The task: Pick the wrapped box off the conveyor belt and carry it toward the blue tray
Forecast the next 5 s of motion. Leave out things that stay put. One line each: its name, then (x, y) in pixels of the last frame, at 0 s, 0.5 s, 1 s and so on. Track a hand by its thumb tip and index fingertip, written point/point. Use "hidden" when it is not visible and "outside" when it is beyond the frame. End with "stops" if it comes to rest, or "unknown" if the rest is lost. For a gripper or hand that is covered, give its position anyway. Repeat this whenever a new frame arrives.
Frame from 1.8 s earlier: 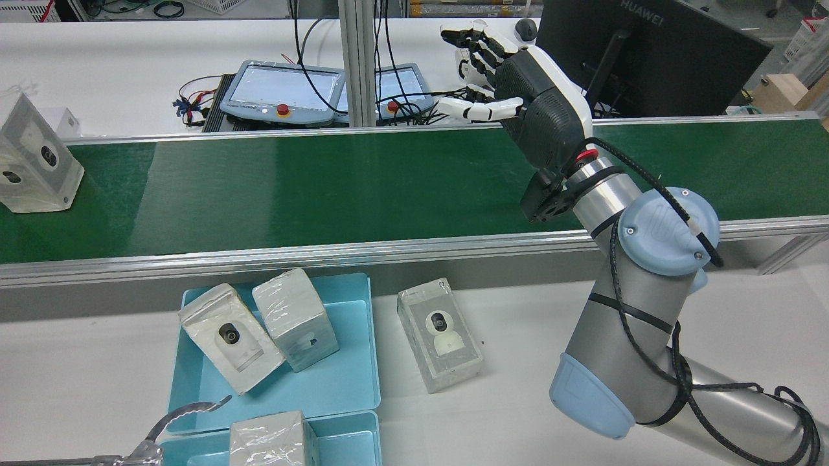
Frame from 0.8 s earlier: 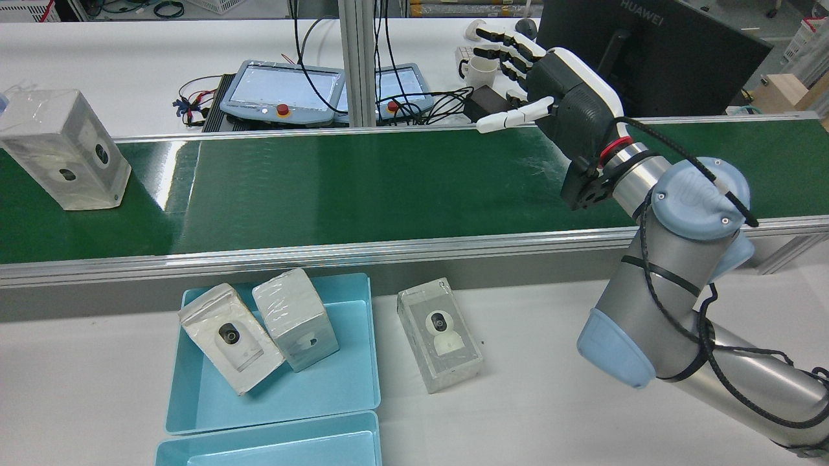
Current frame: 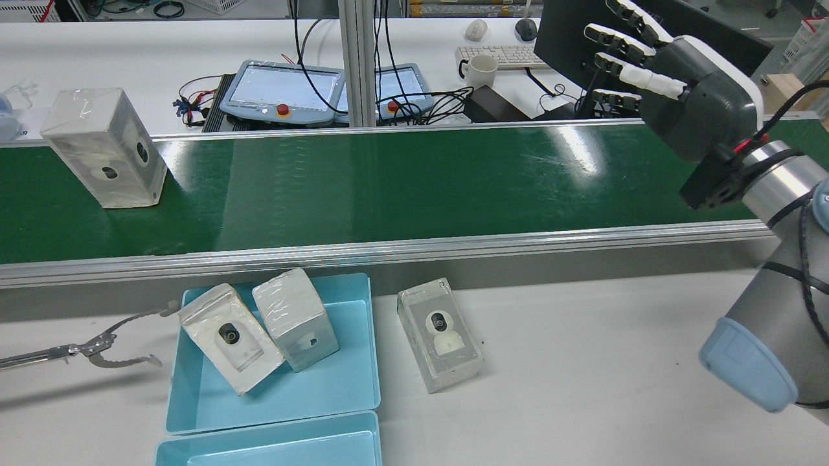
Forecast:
wrapped white box: (105, 148) (131, 146) (159, 145) (185, 144) (210, 143) (235, 143) (260, 142) (286, 141) (311, 140) (336, 139) (360, 138)
metal reacher tool: (84, 349) (114, 348) hidden hidden hidden (162, 330) hidden hidden hidden hidden hidden
five-fingered robot hand: (622, 74)/(606, 0) (602, 82)/(588, 8) (572, 82)/(561, 15) (560, 78)/(550, 13) (554, 79)/(543, 15) (550, 83)/(539, 21) (541, 87)/(531, 26) (529, 92)/(522, 30) (516, 98)/(510, 36) (497, 108)/(494, 44) (478, 119)/(477, 52)

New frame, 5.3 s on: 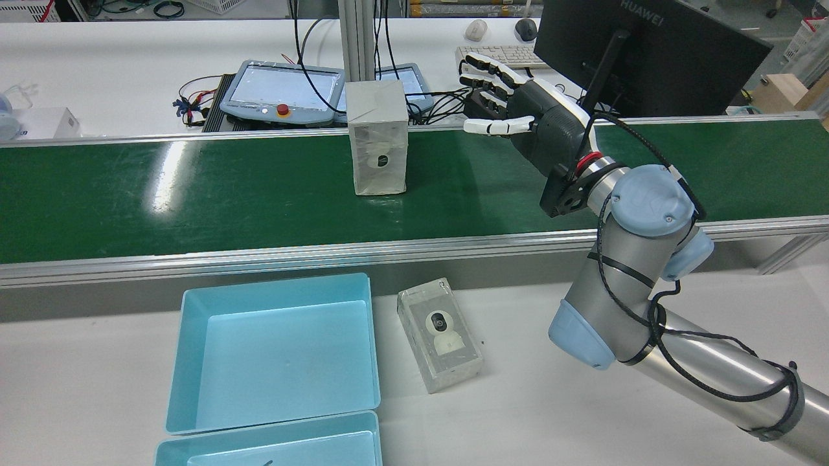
wrapped white box: (377, 137) (399, 136) (423, 135) (445, 135) (456, 138) (453, 143) (438, 136) (385, 171) (346, 236) (318, 305) (296, 364)
metal reacher tool: (268, 463) hidden hidden hidden hidden (246, 465) hidden hidden hidden hidden hidden
five-fingered robot hand: (465, 126)/(466, 57) (461, 127)/(463, 59) (453, 132)/(453, 67) (449, 133)/(447, 73) (450, 129)/(446, 78) (451, 121)/(447, 82) (440, 108)/(435, 69) (387, 158)/(375, 96) (323, 226)/(315, 132) (259, 292)/(259, 166) (217, 341)/(222, 190)

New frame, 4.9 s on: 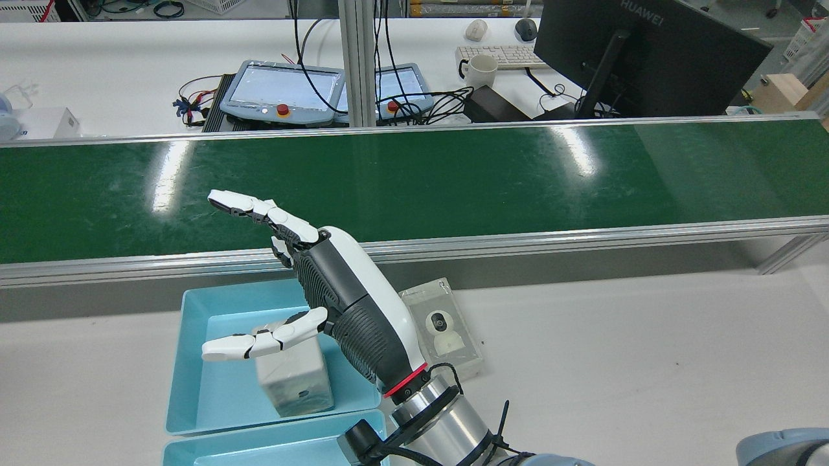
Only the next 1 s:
wrapped white box: (293, 366) (316, 345) (334, 328)
five-fingered robot hand: (203, 351)/(210, 197) (312, 272)/(309, 145) (400, 208)/(390, 102)

